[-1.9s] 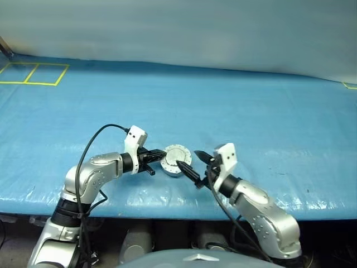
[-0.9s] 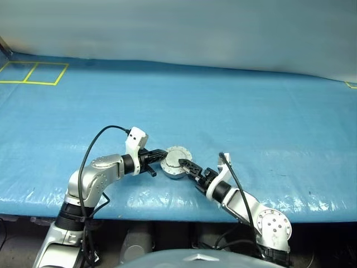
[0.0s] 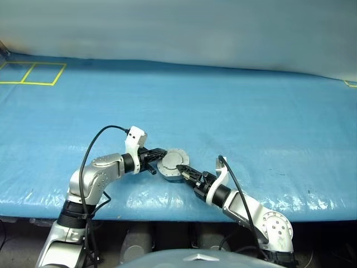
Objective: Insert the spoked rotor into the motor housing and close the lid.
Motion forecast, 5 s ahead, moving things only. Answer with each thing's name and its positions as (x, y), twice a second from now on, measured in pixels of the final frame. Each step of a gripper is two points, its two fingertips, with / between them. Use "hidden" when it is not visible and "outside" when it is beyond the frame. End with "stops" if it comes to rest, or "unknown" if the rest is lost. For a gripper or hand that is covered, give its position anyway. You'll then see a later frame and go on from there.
round silver motor housing with lid: (173, 164) (175, 163) (174, 165) (175, 162) (176, 161) (177, 161) (178, 162) (176, 156) (175, 148) (173, 139) (169, 140)
left gripper: (167, 151)/(165, 156) (165, 153)/(162, 157) (165, 154)/(163, 157) (164, 154)/(162, 158) (164, 154)/(162, 158) (165, 154)/(163, 158) (165, 154)/(163, 157) (162, 151)/(162, 157) (159, 146)/(160, 156) (155, 141)/(158, 155) (157, 141)/(160, 157)
right gripper: (176, 166)/(182, 175) (181, 162)/(185, 172) (177, 166)/(184, 176) (180, 161)/(185, 170) (182, 158)/(187, 167) (184, 161)/(187, 170) (185, 164)/(188, 173) (184, 159)/(188, 168) (183, 151)/(186, 161) (182, 143)/(185, 153) (178, 144)/(182, 154)

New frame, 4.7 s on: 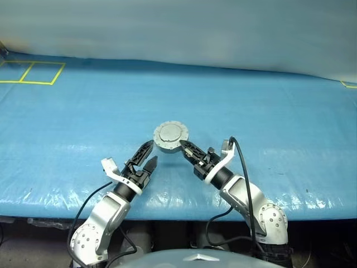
round silver motor housing with lid: (171, 136) (168, 142) (163, 143) (152, 123) (155, 103) (150, 107) stops
left gripper: (153, 140)/(157, 156) (160, 141)/(161, 158) (163, 138)/(163, 155) (153, 117)/(153, 128) (157, 98)/(156, 106) (154, 107)/(154, 112) (130, 134)/(143, 140) (117, 150)/(139, 158) (119, 150)/(142, 159) (122, 151)/(144, 161) (125, 151)/(146, 162)
right gripper: (180, 141)/(184, 151) (177, 146)/(181, 157) (176, 152)/(182, 159) (181, 159)/(199, 153) (191, 157)/(215, 148) (187, 160)/(210, 151) (187, 158)/(209, 148) (188, 158)/(210, 148) (187, 161)/(209, 152) (186, 162)/(207, 153) (185, 164)/(205, 154)

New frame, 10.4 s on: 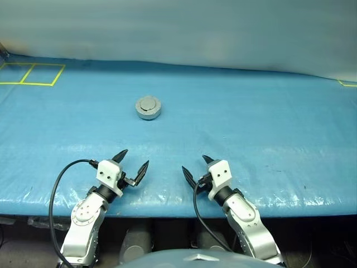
right gripper: (182, 166)/(202, 155) (182, 166)/(202, 155) (182, 166)/(202, 155) (182, 166)/(202, 156) (181, 166)/(201, 156) (181, 166)/(201, 156) (181, 167)/(201, 156) (180, 166)/(201, 155) (180, 166)/(201, 155) (181, 164)/(201, 154) (190, 152)/(213, 143)

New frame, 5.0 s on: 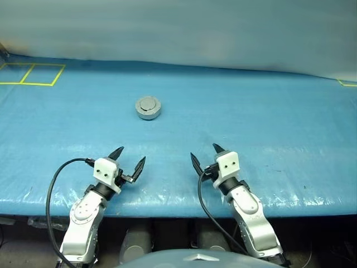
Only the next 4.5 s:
left gripper: (124, 146)/(146, 156) (101, 141)/(125, 148) (98, 139)/(123, 145) (100, 138)/(125, 144) (103, 137)/(127, 144) stops

